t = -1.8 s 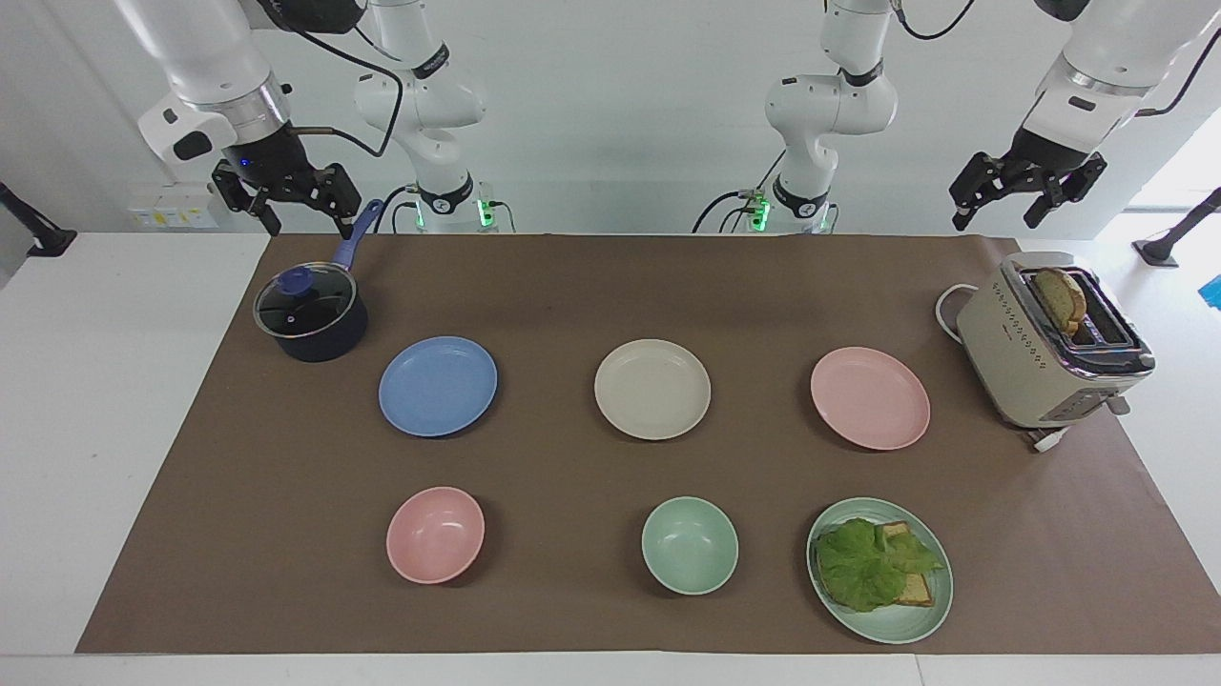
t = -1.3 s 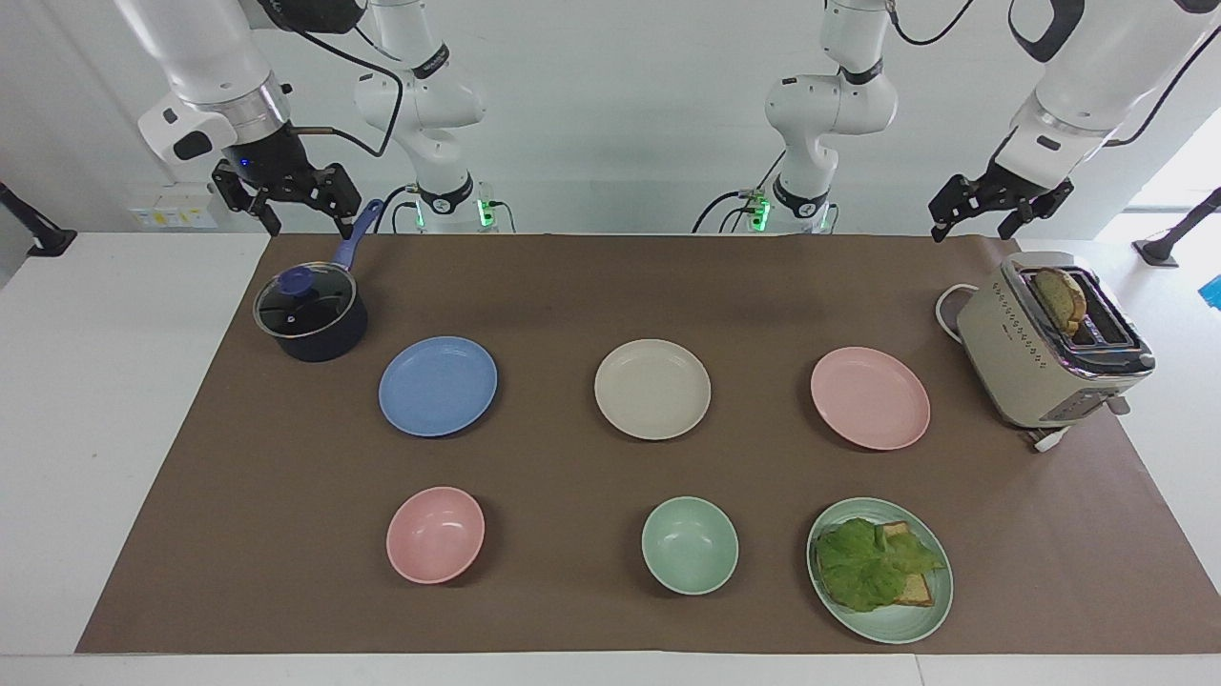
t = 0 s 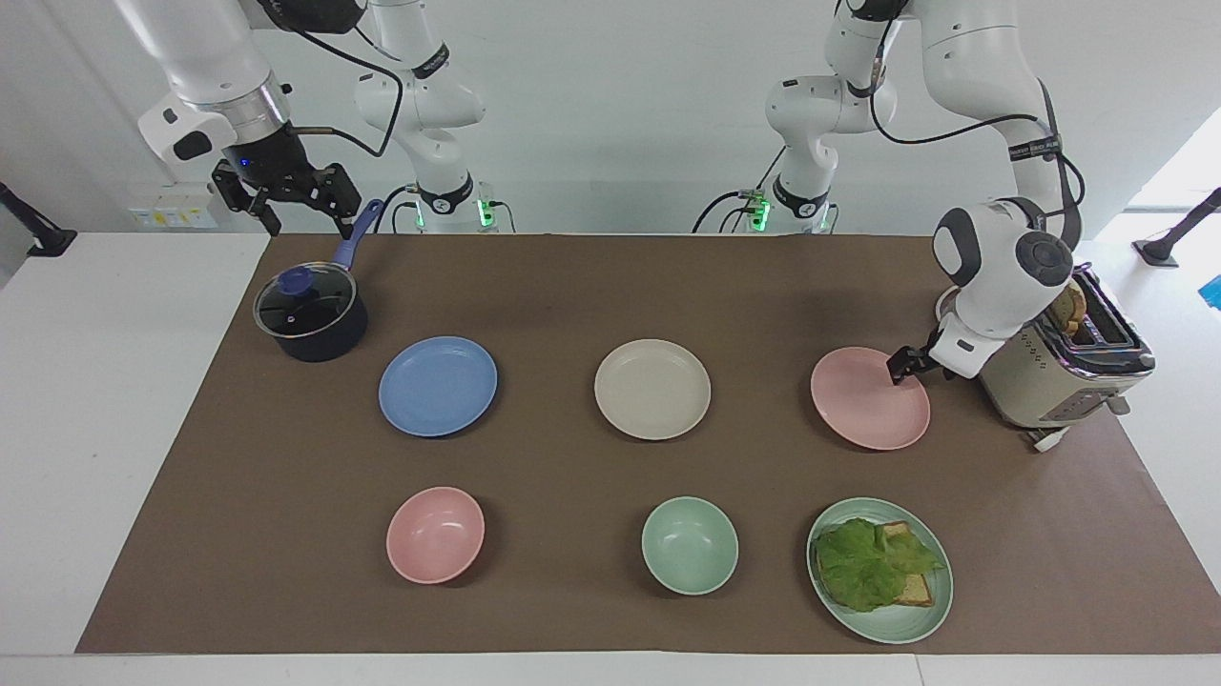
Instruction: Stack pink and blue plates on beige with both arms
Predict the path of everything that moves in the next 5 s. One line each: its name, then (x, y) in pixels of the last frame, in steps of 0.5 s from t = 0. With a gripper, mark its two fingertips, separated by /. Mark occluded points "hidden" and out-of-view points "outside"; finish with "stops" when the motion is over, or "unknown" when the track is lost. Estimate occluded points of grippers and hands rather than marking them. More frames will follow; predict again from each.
pink plate: (870, 398) (870, 398) (869, 398) (860, 391) (807, 382) (718, 375) (653, 373) (654, 376) (654, 387) stops
robot's left gripper: (898, 379)/(946, 373) (893, 390)/(936, 385) (915, 391)/(923, 390) (919, 373)/(921, 373) (863, 370)/(866, 370) (771, 368)/(773, 368) (707, 366)/(709, 367) (709, 368)/(711, 368) (696, 373)/(726, 375) (760, 392)/(808, 390) (884, 388)/(936, 382)

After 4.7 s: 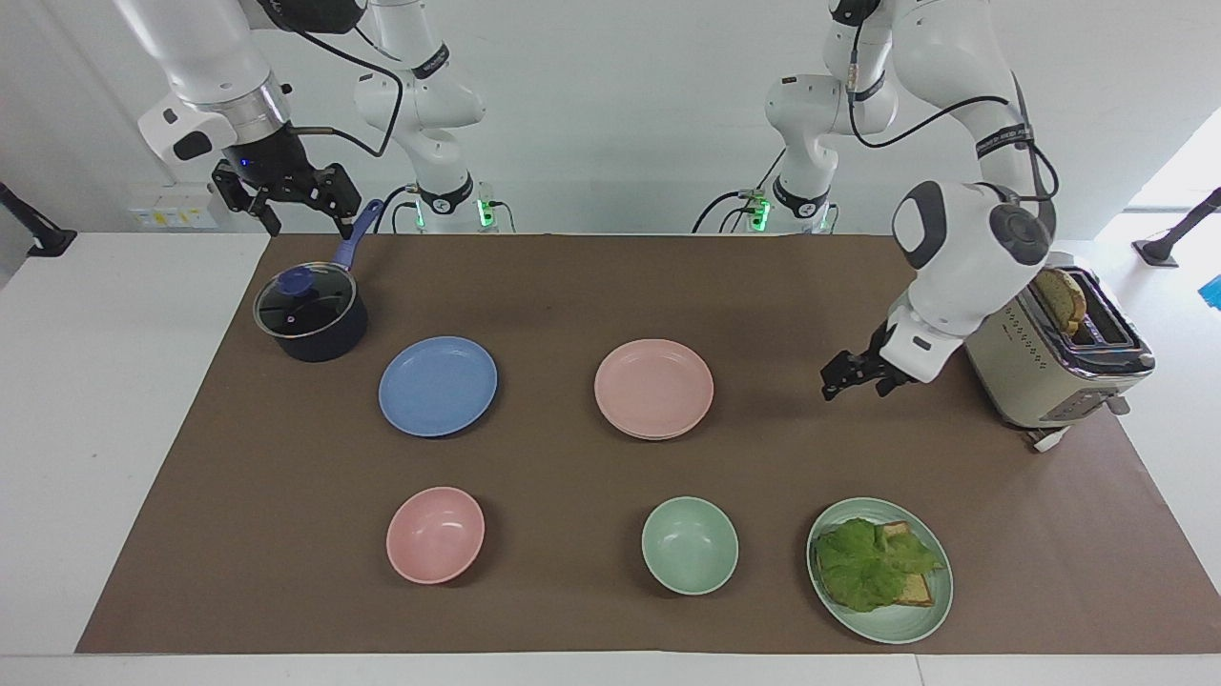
blue plate: (439, 385) (439, 385) (439, 385) (439, 385) (439, 385) (439, 385) (439, 385) (437, 385) (433, 386) (436, 382) (472, 371)
robot's left gripper: (828, 395)/(877, 391) (890, 387)/(944, 381) (926, 327)/(987, 322) (942, 297)/(1005, 293) stops
robot's right gripper: (278, 231)/(346, 234) (289, 231)/(357, 233) (292, 243)/(360, 245) (296, 252)/(362, 253) (312, 323)/(373, 322) (338, 375)/(394, 374) (350, 383)/(402, 382) (360, 391)/(396, 390) (377, 392)/(383, 391) (375, 384)/(379, 383) (397, 370)/(400, 370)

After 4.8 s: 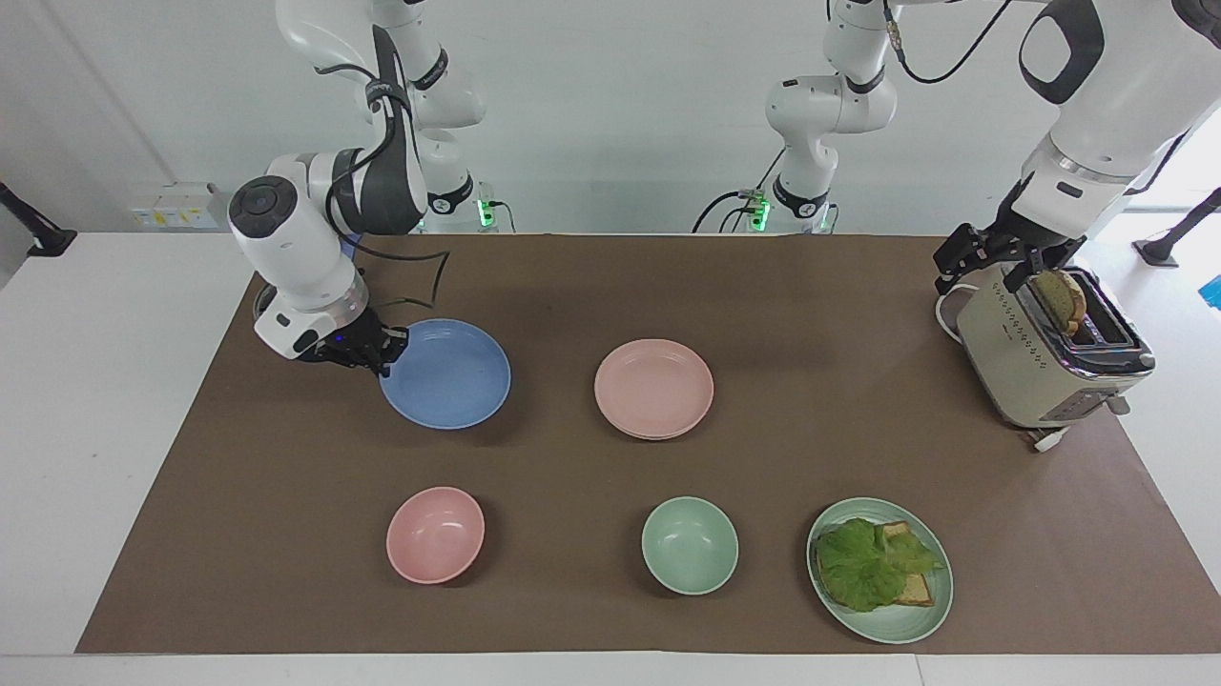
blue plate: (445, 373) (515, 368) (585, 366) (647, 376) (660, 377) (656, 380) stops
robot's right gripper: (382, 373)/(385, 373) (432, 368)/(435, 367) (525, 365)/(528, 364) (585, 377)/(588, 377) (604, 380)/(607, 380) (598, 383)/(601, 383) (591, 385)/(605, 382) (558, 388)/(610, 377) (481, 380)/(541, 374) (435, 324)/(501, 329) (350, 260)/(417, 274)

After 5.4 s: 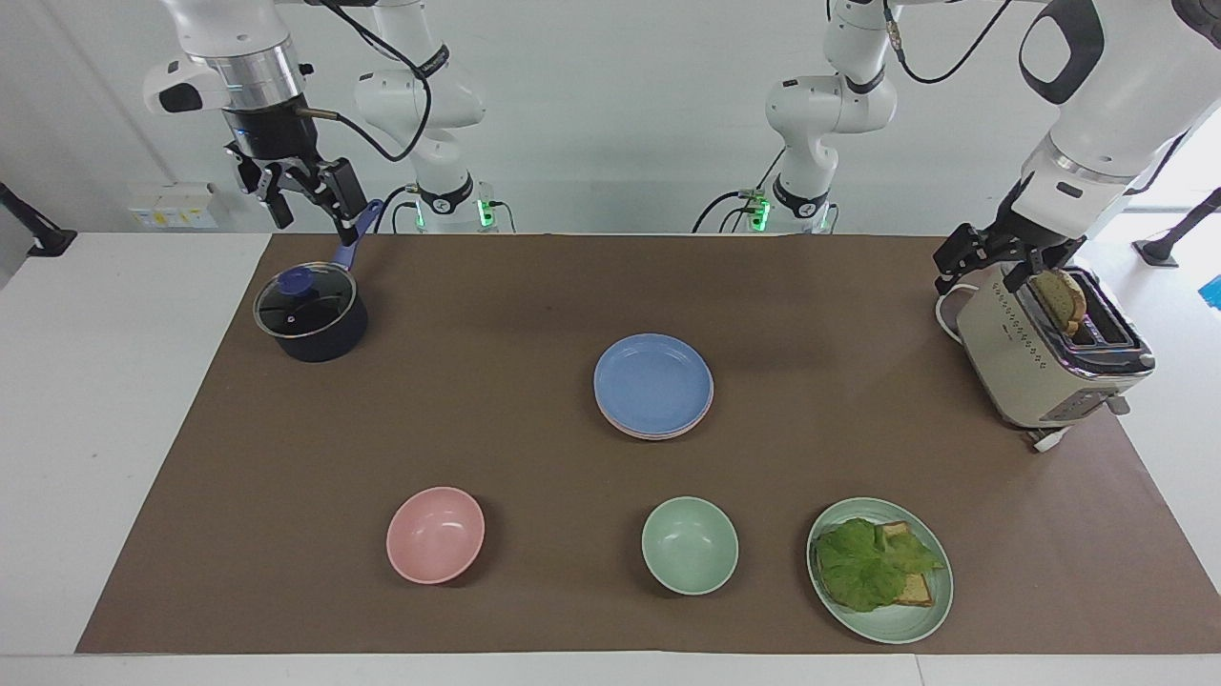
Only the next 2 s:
robot's right gripper: (290, 226)/(351, 242) (263, 237)/(327, 248) (272, 240)/(337, 249) (273, 217)/(339, 225) (273, 215)/(339, 223)

